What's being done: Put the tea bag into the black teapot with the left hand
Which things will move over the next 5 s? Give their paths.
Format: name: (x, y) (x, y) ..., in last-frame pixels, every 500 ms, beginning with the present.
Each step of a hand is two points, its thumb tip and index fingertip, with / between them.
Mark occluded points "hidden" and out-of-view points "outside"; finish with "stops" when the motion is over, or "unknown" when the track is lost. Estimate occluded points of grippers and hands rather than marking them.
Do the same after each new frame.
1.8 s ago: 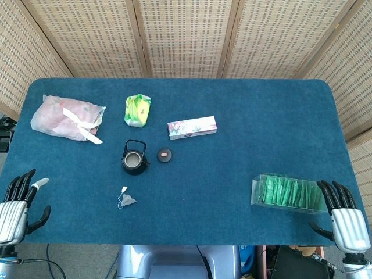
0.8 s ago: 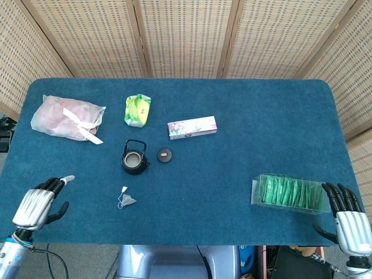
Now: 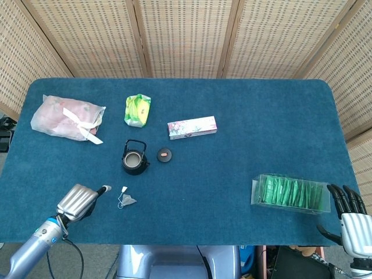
left hand: (95, 203)/(110, 188) (109, 201)/(123, 189) (115, 201)/(128, 190) (107, 202)/(119, 191) (93, 203)/(105, 191) (85, 202)/(95, 189) (86, 200)/(90, 184) (88, 198)/(89, 188) (92, 195)/(93, 187) (95, 194)/(95, 188) (96, 194)/(97, 189)
right hand: (318, 226)/(328, 185) (320, 227)/(331, 186) (321, 228)/(333, 188) (322, 228)/(334, 188) (321, 228)/(333, 188) (320, 227)/(332, 187) (322, 228)/(334, 188) (322, 228)/(334, 188) (322, 227)/(335, 188) stops

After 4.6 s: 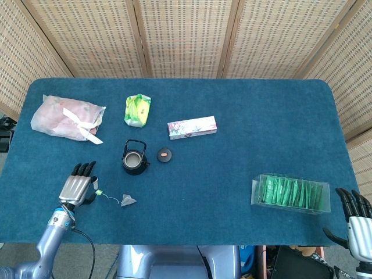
tea bag: (128, 200) (128, 200) (128, 200) (128, 200) (128, 200) (128, 200) (128, 200) (129, 192) (130, 183) (128, 160) (131, 157)
left hand: (95, 194)/(96, 189) (97, 194)/(97, 190) (99, 193)/(99, 190) (101, 193)/(101, 191) (102, 193)/(102, 191) (101, 191)/(101, 189) (101, 185)/(102, 183) (108, 177)/(109, 174) (114, 166)/(114, 164) (116, 152)/(116, 150) (118, 153)/(118, 151)

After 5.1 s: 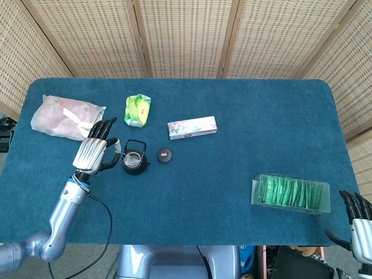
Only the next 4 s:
left hand: (119, 154)/(119, 152) (111, 167)/(112, 165) (105, 177)/(109, 166) (103, 176)/(111, 156) (103, 172)/(113, 158) (112, 174)/(123, 160) (121, 177)/(131, 164) (121, 174)/(130, 162) (110, 166)/(121, 149)

